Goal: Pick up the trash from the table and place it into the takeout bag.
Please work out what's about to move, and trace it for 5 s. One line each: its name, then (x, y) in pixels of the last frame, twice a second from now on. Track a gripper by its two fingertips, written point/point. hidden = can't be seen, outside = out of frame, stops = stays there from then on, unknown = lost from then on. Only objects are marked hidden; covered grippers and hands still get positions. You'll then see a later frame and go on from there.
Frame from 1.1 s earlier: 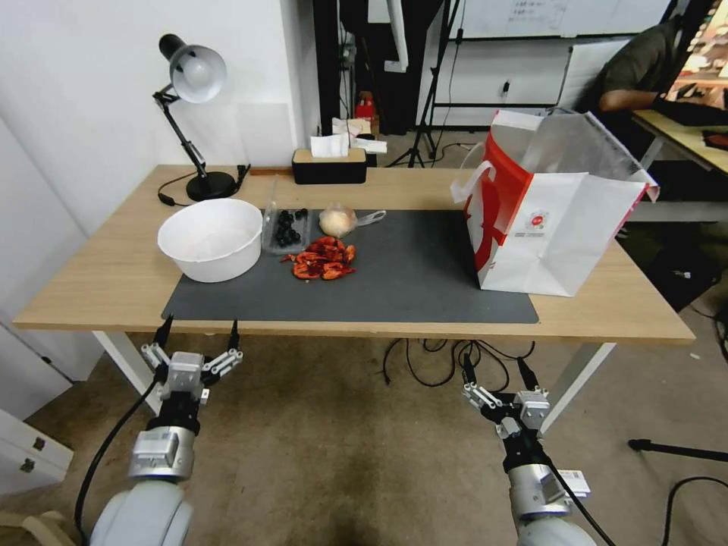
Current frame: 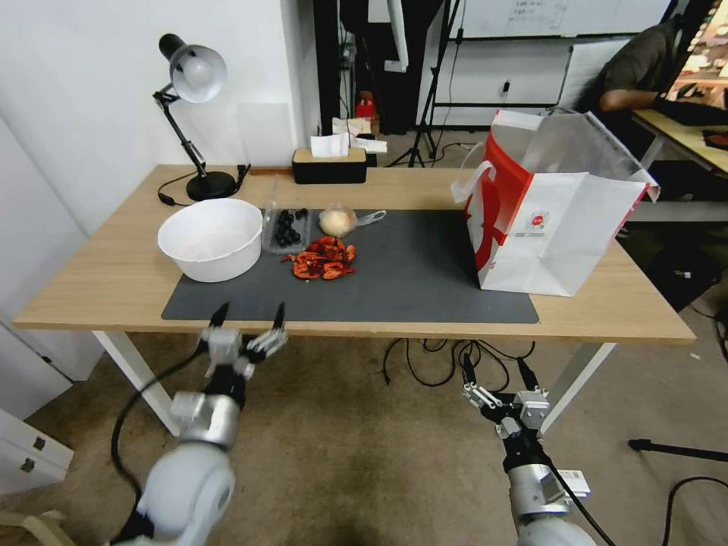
bun in clear plastic bag: (340, 221) (340, 221) (340, 221) (340, 221) (340, 221) (341, 220) (343, 217) (345, 215) (416, 136) (518, 100) (582, 124)
robot's left gripper: (225, 307)/(278, 308) (299, 211)/(343, 215) (338, 190)/(379, 197) (329, 202)/(368, 210) (327, 209)/(364, 215) (324, 217)/(362, 222) (328, 216)/(353, 219) (339, 214)/(343, 214) (391, 68)/(394, 68) (547, 91)/(550, 93) (570, 123)/(572, 125)

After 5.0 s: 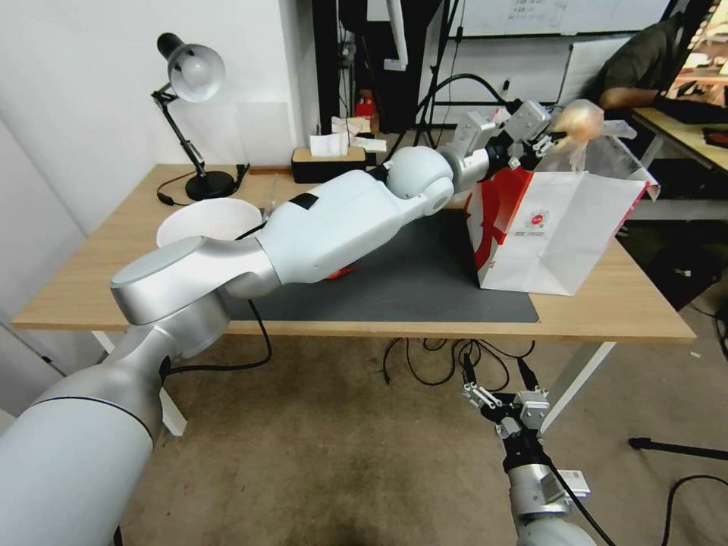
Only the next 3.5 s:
robot's left gripper: (570, 123)/(572, 125) (552, 115)/(577, 138) (537, 86)/(585, 120) (351, 72)/(406, 95) (229, 199)/(287, 220) (187, 327)/(247, 330) (213, 346)/(269, 349) (214, 344)/(270, 348)

